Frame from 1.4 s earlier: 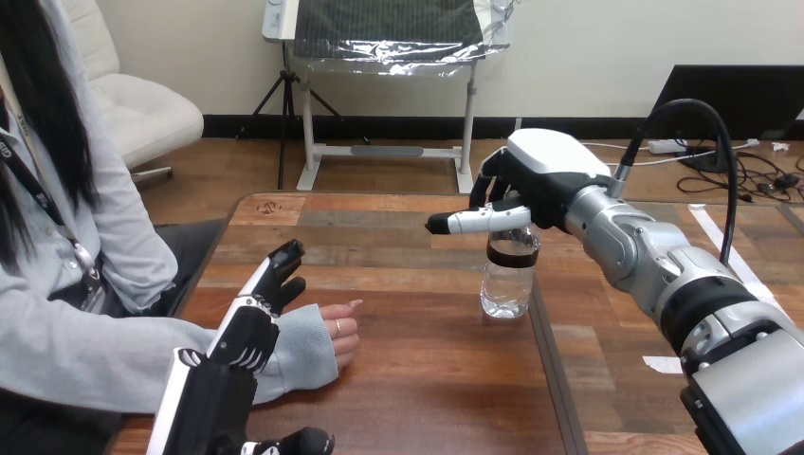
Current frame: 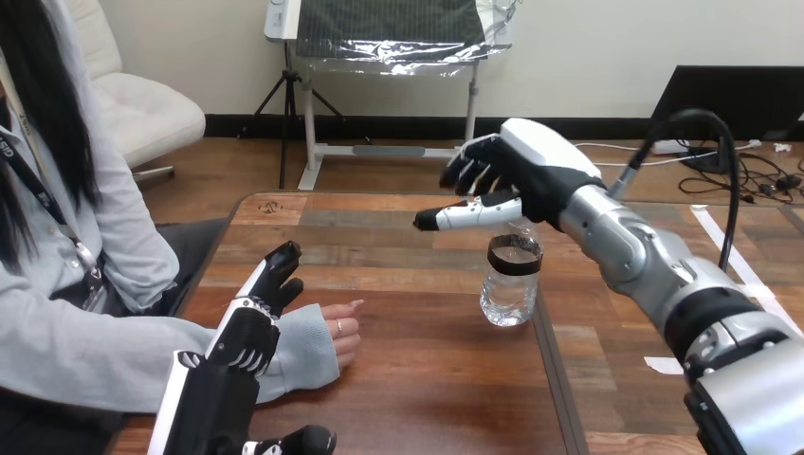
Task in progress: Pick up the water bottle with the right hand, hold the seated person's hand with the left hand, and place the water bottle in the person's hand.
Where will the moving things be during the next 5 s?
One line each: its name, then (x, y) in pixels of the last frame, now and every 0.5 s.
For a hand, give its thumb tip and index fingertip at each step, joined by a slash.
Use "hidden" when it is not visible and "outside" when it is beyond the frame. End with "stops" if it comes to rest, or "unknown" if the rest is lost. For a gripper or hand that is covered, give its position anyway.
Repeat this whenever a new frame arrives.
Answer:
left robot hand: (333, 439)/(297, 246) (329, 439)/(292, 246) (324, 440)/(287, 246) (322, 439)/(285, 246) (321, 439)/(286, 244) (319, 440)/(285, 242) (317, 443)/(282, 246) (316, 445)/(282, 250) stops
right robot hand: (416, 220)/(442, 184) (430, 218)/(459, 172) (444, 215)/(475, 160) (455, 212)/(488, 153) (457, 215)/(491, 156) (460, 220)/(495, 171) (463, 238)/(499, 191) (461, 255)/(503, 214) (457, 265)/(503, 228) (455, 274)/(501, 235) (456, 282)/(499, 241)

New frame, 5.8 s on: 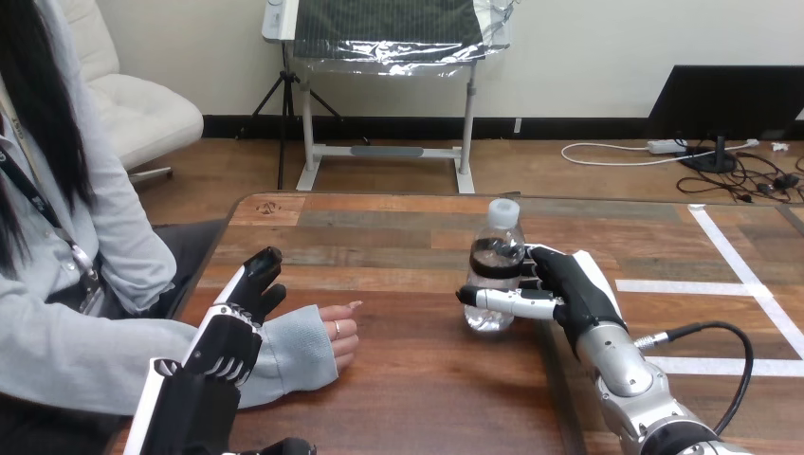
clear water bottle with black band: (495, 270) (493, 274) (491, 278) (491, 280) (493, 277) (497, 267) (494, 263) (491, 268) (509, 239) (527, 205) (533, 186)
left robot hand: (314, 449)/(276, 250) (312, 448)/(276, 250) (309, 447)/(275, 250) (306, 445)/(273, 250) (305, 442)/(270, 250) (316, 437)/(272, 253) (330, 426)/(268, 256) (317, 444)/(259, 287) (253, 427)/(210, 273) (233, 379)/(208, 233) (234, 369)/(225, 227)
right robot hand: (457, 294)/(498, 251) (460, 296)/(496, 256) (462, 297)/(495, 260) (464, 297)/(494, 262) (466, 292)/(496, 260) (468, 282)/(501, 253) (465, 279)/(500, 248) (464, 284)/(498, 253) (481, 256)/(515, 222) (497, 228)/(537, 187) (502, 211)/(545, 166)

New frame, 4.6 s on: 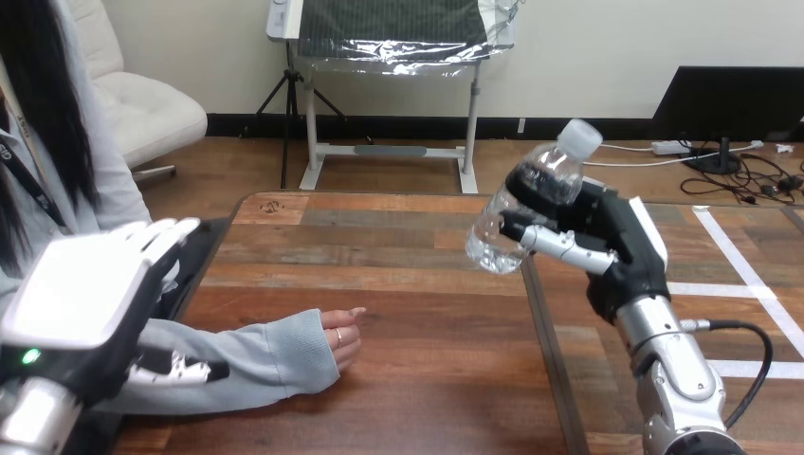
clear water bottle with black band: (530, 199) (534, 182) (541, 160) (550, 137) (559, 119) (569, 109) (577, 103) (580, 101) (582, 99) (573, 103) (555, 118)
left robot hand: (229, 370)/(207, 225) (235, 368)/(230, 227) (231, 387)/(232, 255) (240, 394)/(244, 267) (252, 394)/(256, 274) (257, 400)/(262, 287) (260, 407)/(263, 302) (261, 407)/(265, 307) (261, 406)/(266, 308) (259, 401)/(269, 307) (260, 397)/(268, 308)
right robot hand: (500, 222)/(541, 180) (502, 209)/(546, 162) (508, 191)/(555, 138) (512, 170)/(565, 113) (518, 156)/(576, 94) (524, 151)/(586, 84) (530, 147)/(595, 77) (530, 146)/(598, 73) (529, 146)/(601, 70) (520, 151)/(592, 73) (506, 171)/(573, 87)
person's hand: (364, 309)/(358, 331) (362, 310)/(356, 332) (362, 309)/(356, 331) (362, 311)/(355, 333) (367, 316)/(358, 337) (374, 320)/(362, 339) (383, 326)/(367, 342) (387, 330)/(370, 345) stops

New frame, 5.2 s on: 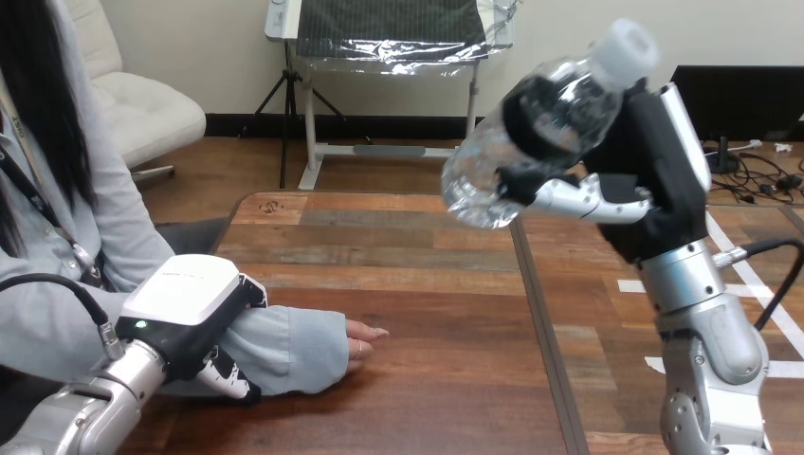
clear water bottle with black band: (544, 128) (518, 153) (490, 199) (479, 217) (469, 236) (460, 246) (448, 249) (424, 257) (418, 264) (422, 268) (426, 269)
left robot hand: (259, 397)/(266, 308) (260, 395)/(265, 309) (265, 393)/(266, 314) (267, 381)/(268, 299) (270, 368)/(269, 284) (276, 357)/(275, 271) (288, 347)/(283, 260) (294, 346)/(289, 258) (295, 347)/(293, 259) (298, 349)/(299, 260) (300, 349)/(302, 261)
right robot hand: (496, 182)/(562, 96) (479, 207)/(534, 121) (459, 245)/(504, 162) (451, 261)/(492, 182) (444, 276)/(480, 203) (437, 284)/(470, 212) (423, 289)/(457, 214) (397, 307)/(432, 221) (390, 320)/(426, 229) (394, 328)/(432, 234) (397, 329)/(436, 236)
person's hand: (387, 332)/(372, 348) (387, 332)/(372, 348) (387, 337)/(372, 354) (386, 317)/(390, 365) (384, 298)/(408, 375) (389, 282)/(425, 375) (402, 270)/(445, 367) (397, 268)/(445, 346) (395, 272)/(444, 347) stops

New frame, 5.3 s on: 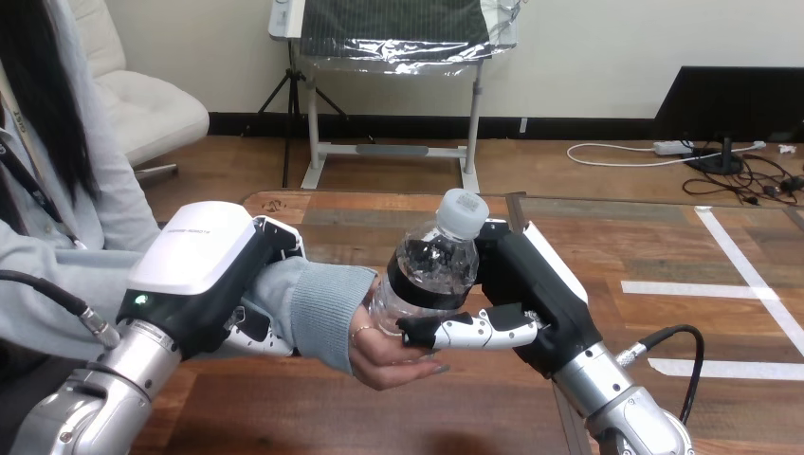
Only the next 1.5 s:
clear water bottle with black band: (428, 269) (430, 269) (418, 247) (410, 229)
left robot hand: (301, 349)/(303, 261) (303, 351)/(306, 264) (317, 351)/(316, 235) (328, 352)/(324, 212)
right robot hand: (398, 329)/(438, 236) (402, 328)/(442, 236) (412, 321)/(438, 216) (421, 315)/(435, 200)
person's hand: (400, 277)/(440, 349) (401, 275)/(440, 347) (396, 263)/(438, 315) (392, 254)/(436, 290)

